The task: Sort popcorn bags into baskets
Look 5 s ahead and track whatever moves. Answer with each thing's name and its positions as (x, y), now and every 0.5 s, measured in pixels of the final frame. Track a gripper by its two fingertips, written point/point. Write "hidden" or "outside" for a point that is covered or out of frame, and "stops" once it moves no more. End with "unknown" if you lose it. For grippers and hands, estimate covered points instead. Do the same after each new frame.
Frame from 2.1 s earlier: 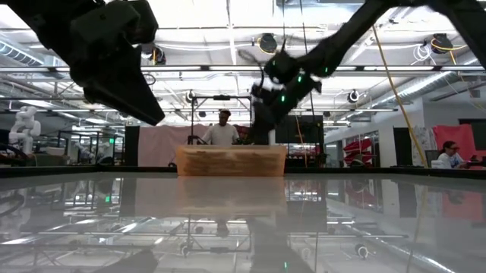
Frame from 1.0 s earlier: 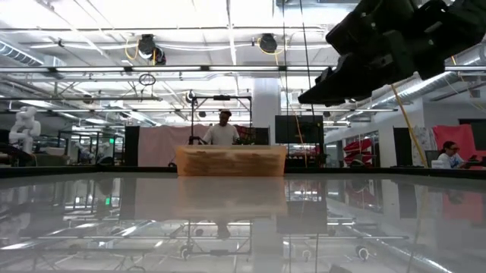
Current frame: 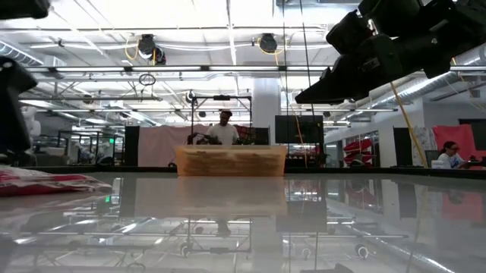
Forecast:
red popcorn bag: (36, 182) (45, 180) (79, 143) (135, 96) (158, 78) (190, 85) (225, 78) (224, 63) (225, 61) (224, 60) (218, 61)
robot's left gripper: (23, 147)/outside (25, 201)/outside (106, 102)/(105, 102) (152, 26)/(152, 26) (161, 3)/(160, 3) (155, 36)/(157, 28) (167, 58)/(175, 45) (198, 53)/(201, 35) (209, 53)/(210, 46) (220, 48)/(220, 47) (211, 49)/(212, 48)
robot's right gripper: (300, 99)/(298, 101) (304, 103)/(302, 105) (291, 56)/(288, 60) (218, 57)/(220, 67) (183, 71)/(185, 79) (210, 79)/(210, 80) (242, 56)/(242, 56) (241, 51)/(241, 52) (241, 54)/(241, 55) (241, 57)/(242, 58) (266, 76)/(270, 79)

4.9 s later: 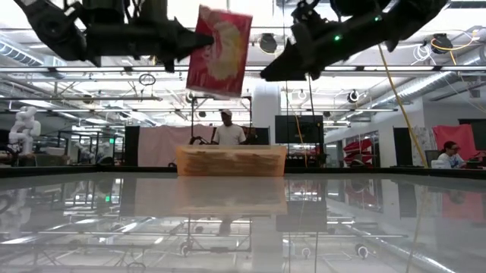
red popcorn bag: (219, 52) (211, 96) (207, 119) (207, 129) (207, 145) (207, 149) stops
robot's left gripper: (214, 40)/(214, 39) (206, 84)/(206, 83) (204, 111)/(205, 109) (199, 119)/(202, 116) (190, 126)/(199, 119) (191, 126)/(201, 118) (213, 132)/(219, 132) (206, 148)/(211, 149) (204, 126)/(209, 126) (230, 100)/(234, 98) (241, 76)/(244, 71)
robot's right gripper: (261, 76)/(266, 79) (278, 72)/(281, 77) (279, 68)/(282, 75) (279, 69)/(282, 76) (279, 70)/(282, 76) (284, 67)/(286, 75) (297, 101)/(300, 106) (301, 108)/(304, 113) (308, 115)/(310, 121) (457, 142)/(443, 156) outside/(464, 177)

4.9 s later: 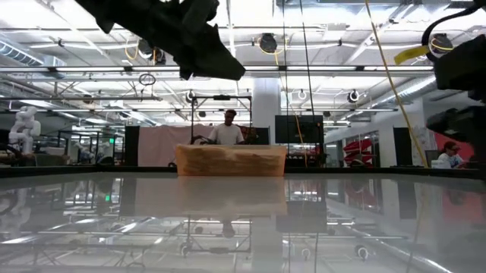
red popcorn bag: hidden (434, 182) (433, 182) (398, 150) (362, 119) (327, 87) (353, 89) (372, 98) (371, 112) (357, 114) (343, 117)
robot's left gripper: (241, 77)/(244, 73) (240, 76)/(243, 72) (246, 89)/(250, 84) (252, 92)/(256, 87) (254, 84)/(258, 78) (280, 68)/(288, 50) (307, 84)/(312, 64) (329, 76)/(338, 59) (348, 82)/(351, 76) (335, 62)/(335, 62) (318, 63)/(318, 63)
robot's right gripper: outside (388, 145)/(376, 144) (380, 169)/(363, 172) (364, 182)/(363, 182) (324, 114)/(324, 114) (328, 24)/(328, 24) (341, 2)/(341, 2) outside (334, 4)/(334, 4) (345, 53)/(343, 55) (378, 84)/(369, 92)

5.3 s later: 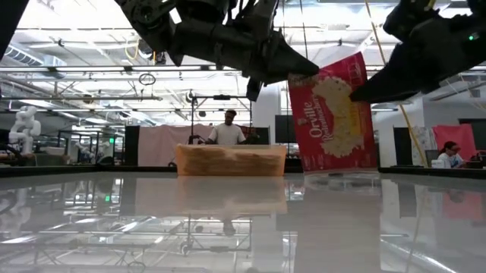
red popcorn bag: (334, 118) (307, 100) (280, 82) (253, 81) (251, 110) (256, 128) (255, 139) (254, 150) stops
robot's left gripper: (315, 69)/(315, 68) (310, 63)/(313, 53) (228, 48)/(235, 36) (222, 49)/(225, 39) (216, 46)/(216, 35) (216, 46)/(217, 35) (216, 45)/(217, 34) (219, 38)/(220, 28) (213, 39)/(216, 31) (193, 39)/(193, 39) (180, 69)/(180, 69)
robot's right gripper: (354, 96)/(354, 101) (332, 98)/(332, 98) (295, 80)/(295, 80) (265, 60)/(265, 60) (258, 101)/(258, 102) (265, 115)/(265, 116) (263, 117)/(265, 125) (263, 73)/(265, 81) (299, 44)/(297, 50) (328, 77)/(328, 77) (347, 84)/(346, 85)

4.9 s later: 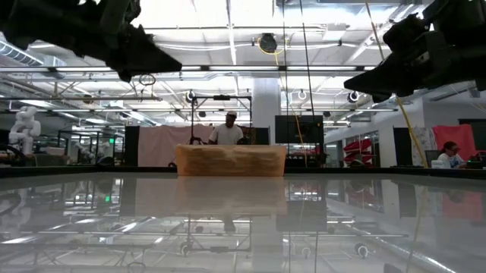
robot's left gripper: (182, 64)/(183, 64) (180, 69)/(180, 69) (179, 68)/(179, 68) (179, 66)/(179, 66) (179, 65)/(179, 64) (179, 65)/(179, 64) (168, 69)/(168, 67) (143, 81)/(142, 80) (121, 45)/(119, 44) (110, 56)/(108, 55) (112, 62)/(110, 61)
robot's right gripper: (345, 82)/(344, 83) (367, 83)/(366, 83) (385, 66)/(385, 66) (392, 59)/(391, 59) (392, 56)/(391, 57) (391, 69)/(391, 69) stops

